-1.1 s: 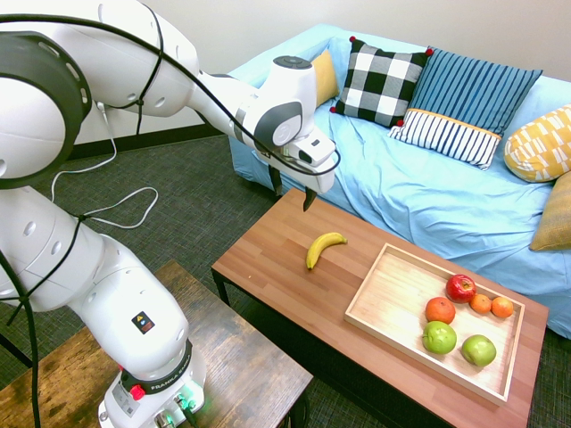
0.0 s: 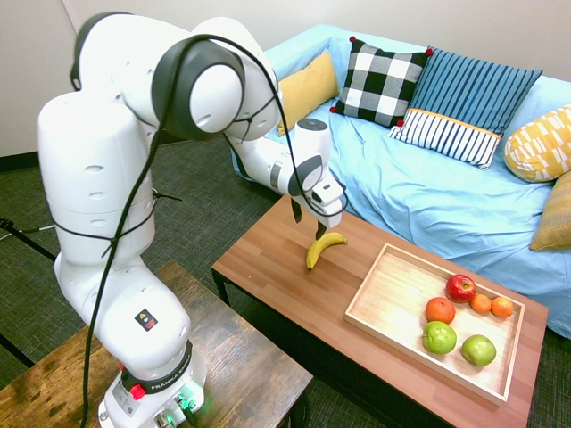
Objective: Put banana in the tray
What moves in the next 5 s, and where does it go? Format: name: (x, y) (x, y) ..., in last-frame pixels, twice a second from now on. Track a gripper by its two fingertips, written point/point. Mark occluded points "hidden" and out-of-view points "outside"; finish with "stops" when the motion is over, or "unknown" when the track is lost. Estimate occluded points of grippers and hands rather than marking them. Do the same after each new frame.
yellow banana: (322, 244) (322, 244) (322, 244) (322, 244) (321, 244) (339, 234) (374, 244) (398, 271) (398, 284) (393, 293) (392, 294)
gripper: (321, 237)/(303, 221) (330, 243)/(314, 228) (332, 249)/(317, 235) (331, 249)/(319, 236) (326, 245)/(320, 239) (342, 234)/(336, 228) (381, 243)/(374, 237) (404, 274)/(398, 266) (404, 285)/(397, 278) (399, 293)/(392, 286) (399, 296)/(390, 285)

